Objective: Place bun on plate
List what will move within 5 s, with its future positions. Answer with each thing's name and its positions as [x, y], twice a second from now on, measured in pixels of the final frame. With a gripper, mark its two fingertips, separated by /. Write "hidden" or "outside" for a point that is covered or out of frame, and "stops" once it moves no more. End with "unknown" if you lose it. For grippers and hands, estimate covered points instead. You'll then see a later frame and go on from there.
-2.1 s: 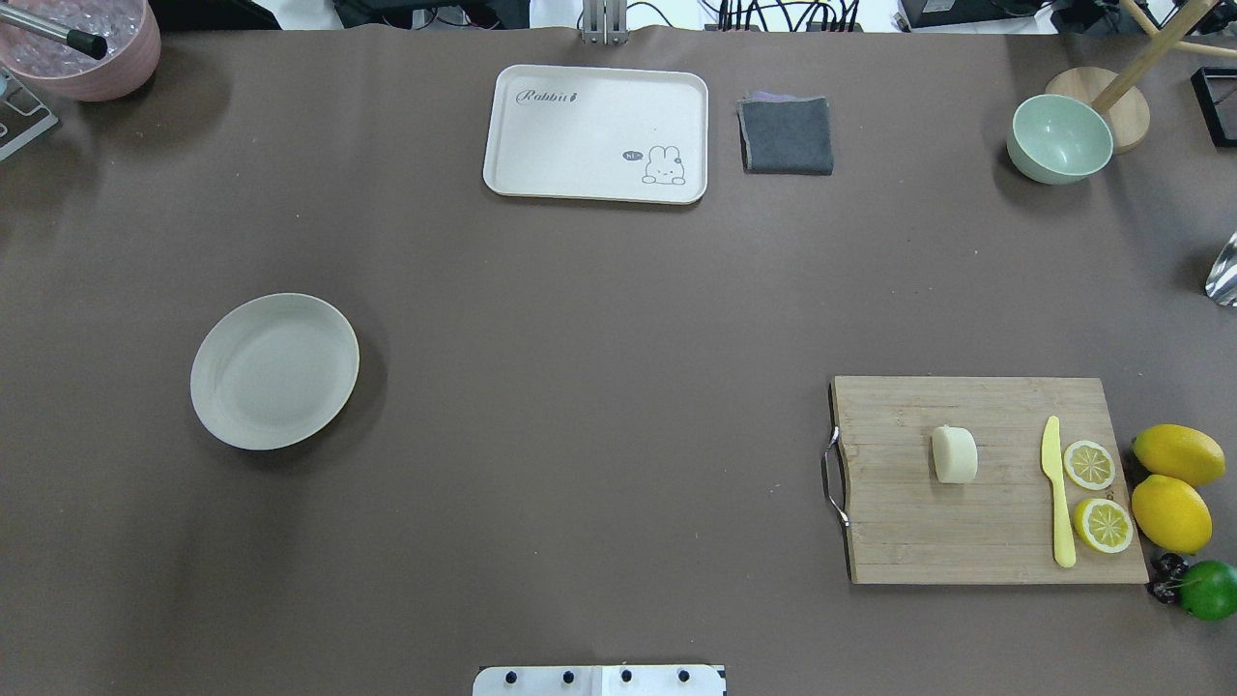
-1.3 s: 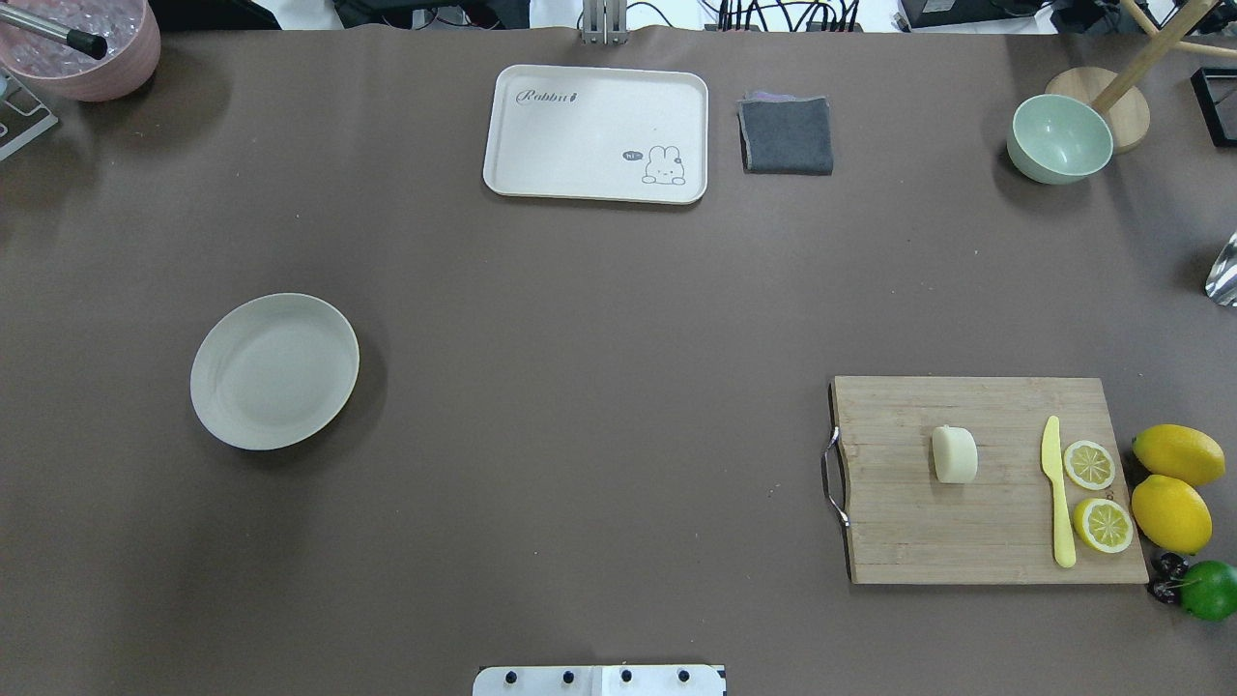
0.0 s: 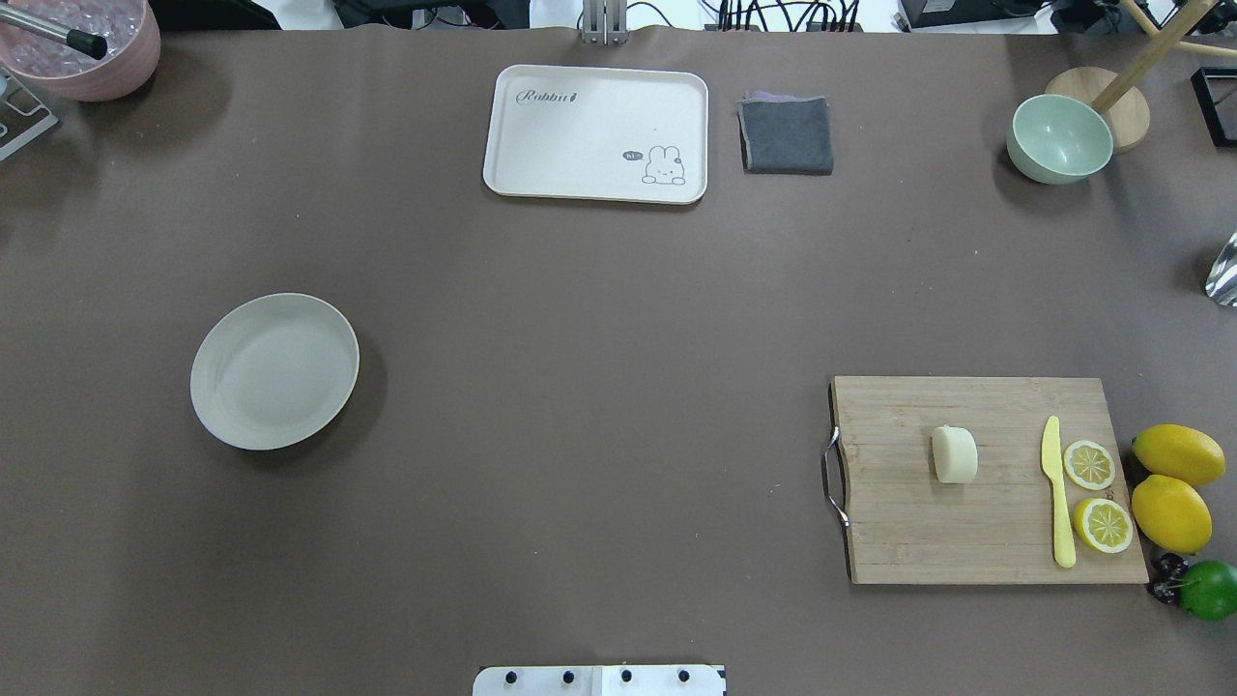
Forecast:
round cream plate: [274, 371] [274, 371] [274, 371] [274, 371] [274, 371] [274, 371] [274, 371] [274, 371] [323, 349] [414, 321] [511, 334]
robot's left gripper: outside outside outside outside [25, 278]/[88, 291] [118, 324]/[177, 329] [167, 352]/[220, 354] [195, 365]/[225, 366] [242, 348]/[243, 348] [356, 326]/[358, 325] [478, 344]/[480, 343]
robot's right gripper: outside outside outside outside [1219, 309]/outside [1199, 315]/outside stops

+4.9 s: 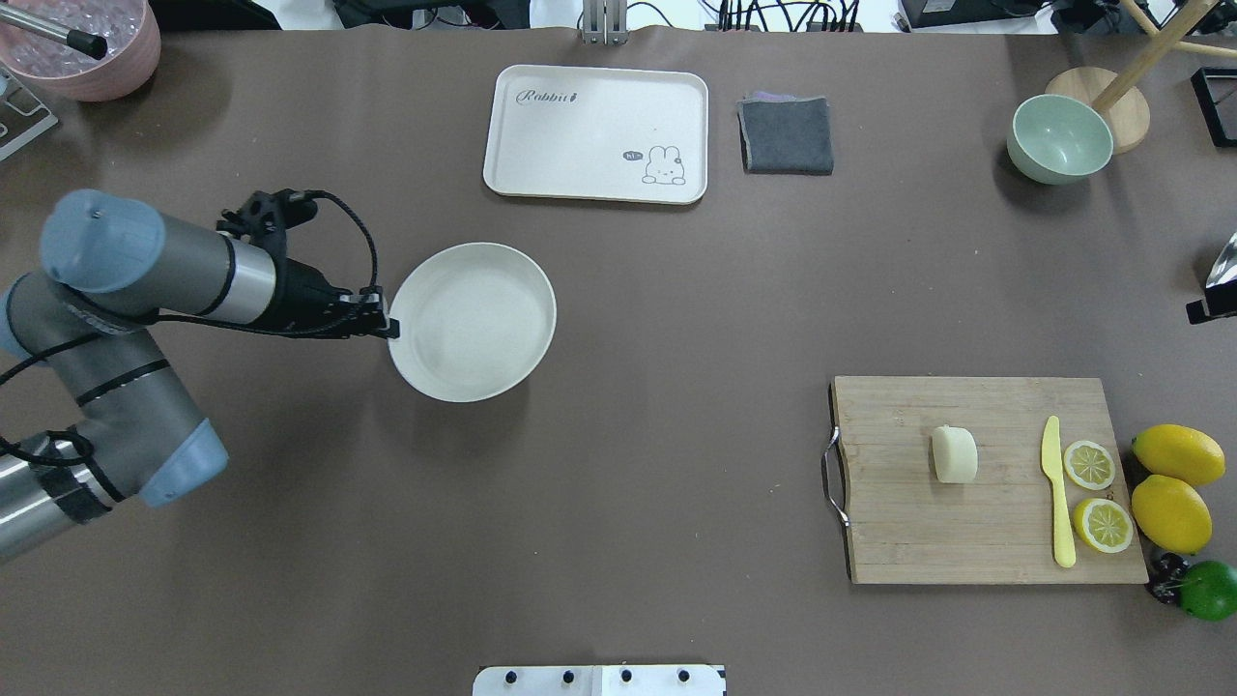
round cream plate: [472, 321] [590, 364] [595, 379] stops
white steamed bun: [955, 454] [955, 454] [955, 454] [955, 454] [955, 454] [955, 454] [955, 454] [951, 453] [914, 441] [782, 399] hidden
robot's left gripper: [452, 336]/[454, 336] [510, 367]/[512, 367] [499, 374]/[526, 370] [379, 294]/[448, 280] [165, 187]/[241, 179] [8, 131]/[89, 137] outside/[75, 135] outside/[70, 139] stops
robot's right gripper: [1196, 314]/outside [1195, 313]/outside [1169, 320]/outside [1068, 348]/[1147, 353] [951, 397]/[1029, 406] [917, 438]/[993, 443] [911, 448]/[983, 450] [925, 452]/[967, 452] [918, 441]/[928, 441] [784, 397]/[796, 398] [625, 363]/[642, 366]

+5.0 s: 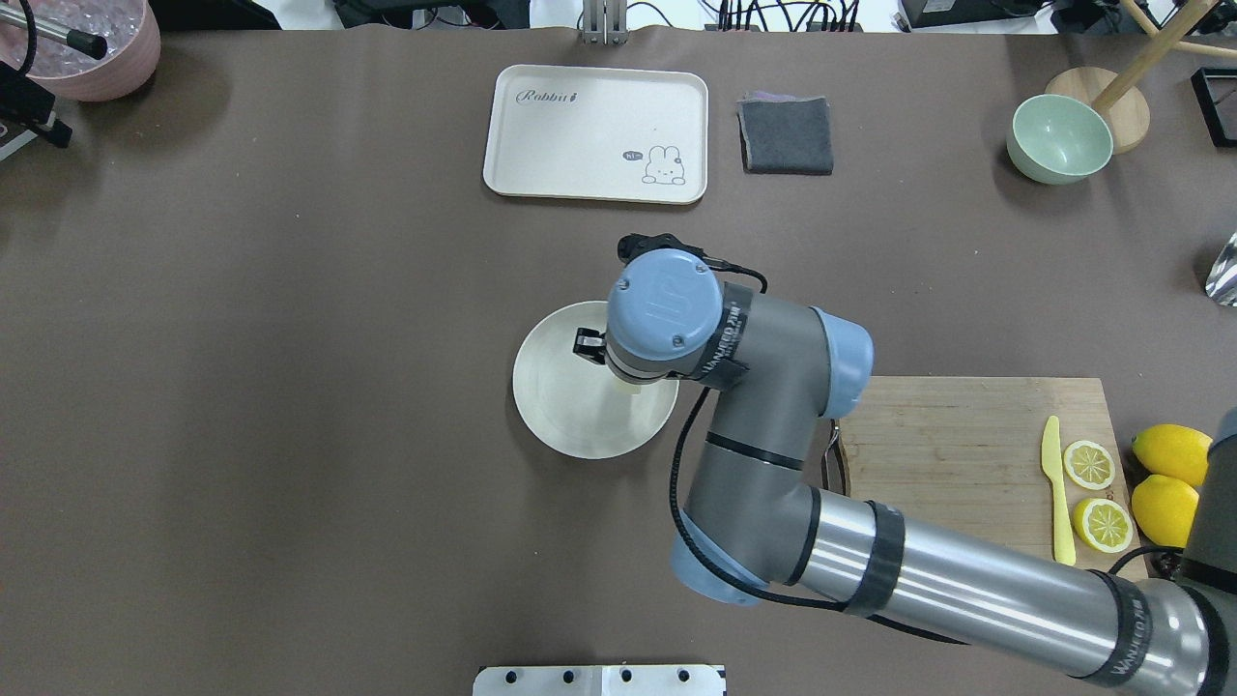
robot's left gripper: outside/[63, 139] outside/[63, 141] outside/[14, 140] outside outside outside outside stops
robot's right gripper: [625, 363]/[642, 366] [567, 354]/[631, 368] [573, 332]/[645, 349] [644, 275]/[720, 289] [772, 213]/[853, 221] [1006, 190]/[1094, 184] outside outside outside outside outside

